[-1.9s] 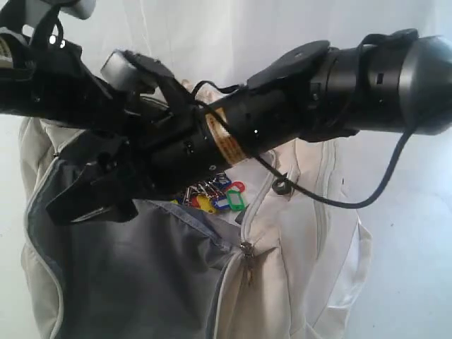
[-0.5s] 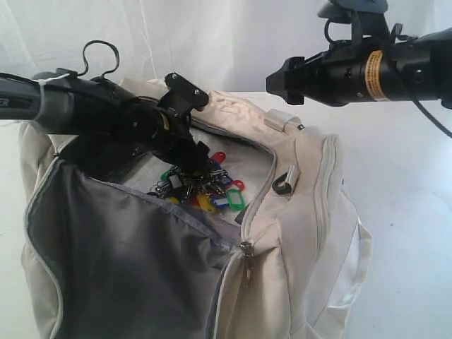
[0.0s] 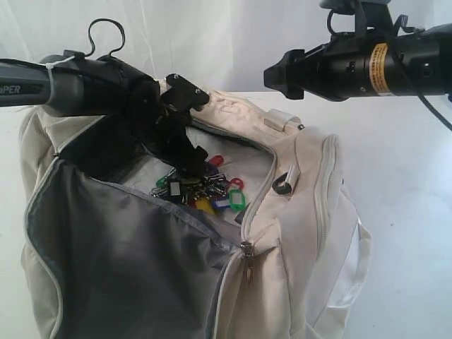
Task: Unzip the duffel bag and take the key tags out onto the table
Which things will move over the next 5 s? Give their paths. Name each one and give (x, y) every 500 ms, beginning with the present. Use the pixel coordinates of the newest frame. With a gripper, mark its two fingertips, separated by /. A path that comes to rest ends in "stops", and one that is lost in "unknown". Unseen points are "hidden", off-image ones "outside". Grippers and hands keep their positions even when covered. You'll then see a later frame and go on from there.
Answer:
beige duffel bag: (194, 215) (194, 215) (194, 215) (194, 215) (194, 215) (194, 215) (194, 215) (194, 215) (196, 215) (207, 214) (213, 212)
ring of colourful key tags: (201, 189) (213, 189) (180, 168) (92, 121) (4, 74) hidden hidden (2, 241) (9, 228) (33, 221) (49, 218)
left gripper: (192, 179)/(207, 172) (203, 191)/(215, 182) (172, 141)/(181, 134) outside outside outside outside outside (21, 201)/(25, 189) (52, 188)/(55, 177) (78, 179)/(81, 168)
right gripper: (265, 85)/(265, 72) (257, 88)/(256, 75) (254, 95)/(254, 83) (256, 137)/(255, 124) (257, 178)/(256, 165) (255, 183)/(255, 170) (254, 186)/(254, 172) (254, 186)/(254, 172) (268, 185)/(267, 172) (314, 155)/(313, 144) (337, 118)/(338, 104)

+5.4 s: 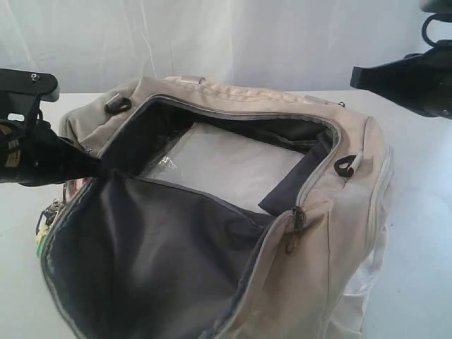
beige duffel bag: (217, 211) (214, 211) (214, 211) (219, 211) (219, 209) (218, 209) (218, 209) (222, 209) (231, 208) (286, 199) (294, 198)
ring of colourful key tags: (60, 215) (24, 248) (19, 253) (19, 253) (19, 253) (19, 253) (19, 253) (21, 249) (26, 239) (57, 231) (61, 230)
left gripper: (99, 172)/(101, 162) (78, 167)/(82, 155) (23, 178)/(30, 166) (2, 203)/(5, 195) (0, 213)/(3, 205) outside outside (68, 260)/(74, 249) (97, 249)/(104, 240) (169, 240)/(175, 232) (140, 217)/(148, 206)
right gripper: (351, 85)/(354, 69) (307, 105)/(307, 90) (295, 178)/(295, 163) (317, 187)/(316, 175) (313, 116)/(313, 104) (284, 96)/(284, 83) (254, 107)/(253, 93) (236, 131)/(235, 116) (229, 141)/(228, 124) stops

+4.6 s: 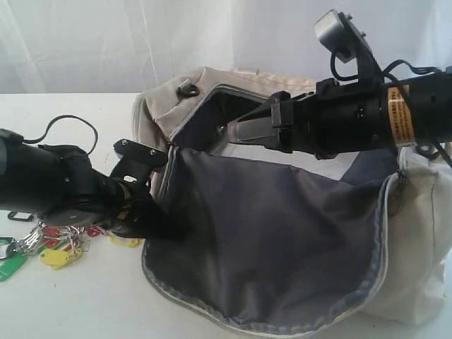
left gripper: (179, 239)/(186, 231) (134, 214)/(142, 202) (98, 216)/(107, 204) (95, 210)/(104, 197) (45, 181)/(51, 163) (8, 206)/(10, 188) (10, 225)/(10, 208) (13, 218)/(11, 201) (20, 233)/(19, 217) stops
right gripper: (228, 142)/(227, 125) (227, 142)/(226, 126) (226, 144)/(224, 127) (249, 133)/(248, 118) (320, 96)/(319, 81) (395, 101)/(397, 82) (424, 115)/(428, 94) outside outside outside outside

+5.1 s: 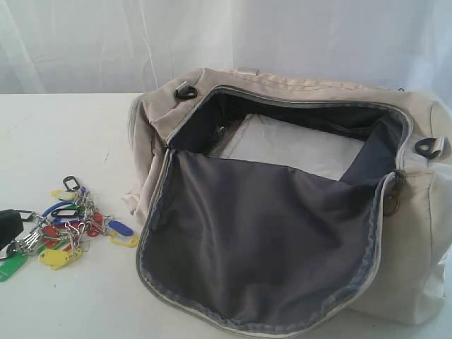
left gripper: (22, 230)/(20, 213) (22, 236)/(20, 221) (28, 253)/(25, 237) outside outside outside outside outside outside outside outside

